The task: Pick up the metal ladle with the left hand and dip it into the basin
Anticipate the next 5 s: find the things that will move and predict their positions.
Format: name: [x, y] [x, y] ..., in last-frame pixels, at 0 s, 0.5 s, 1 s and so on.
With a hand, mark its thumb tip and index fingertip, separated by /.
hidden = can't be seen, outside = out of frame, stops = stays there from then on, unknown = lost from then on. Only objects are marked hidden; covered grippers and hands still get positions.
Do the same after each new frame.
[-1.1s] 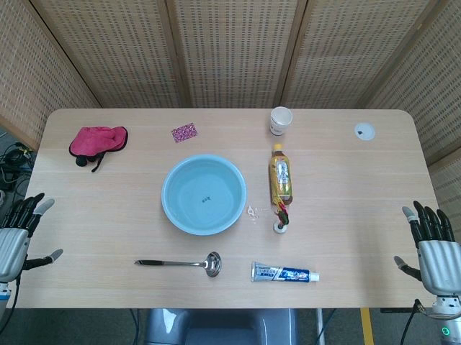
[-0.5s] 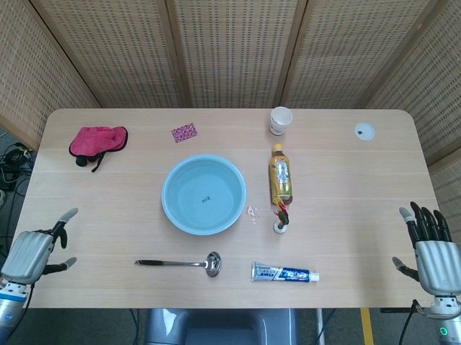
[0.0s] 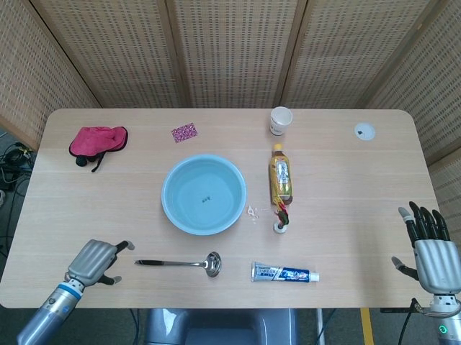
metal ladle with black handle: [178, 264] [178, 264] [178, 264] [178, 264] [178, 264] [177, 267] [175, 268] [175, 257] [178, 237] [181, 207] [182, 187]
left robot hand: [120, 278]/[133, 248] [146, 270]/[154, 255] [156, 267]/[162, 257] [160, 267]/[166, 259] [162, 267]/[168, 260] [163, 266]/[168, 260] [158, 264]/[164, 258] [158, 253]/[162, 247] [161, 232]/[165, 227] [164, 204]/[168, 198] [167, 188]/[172, 180]

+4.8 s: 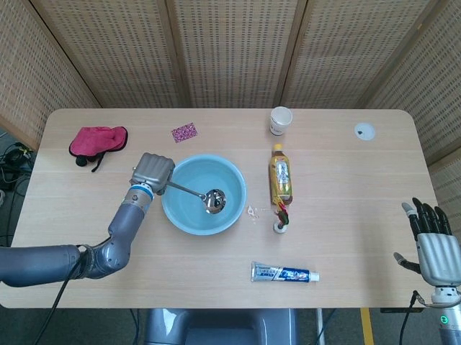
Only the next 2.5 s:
metal ladle with black handle: [179, 188] [184, 185] [185, 188] [187, 188] [189, 187] [188, 183]
left robot hand: [164, 189]/[169, 181] [171, 187]/[176, 180] [175, 188]/[180, 183] [178, 189]/[182, 184] [179, 188]/[183, 182] [175, 184]/[179, 178]
right robot hand: [395, 254]/[403, 203] [397, 252]/[405, 202] [400, 251]/[410, 200] [403, 250]/[416, 199] stops

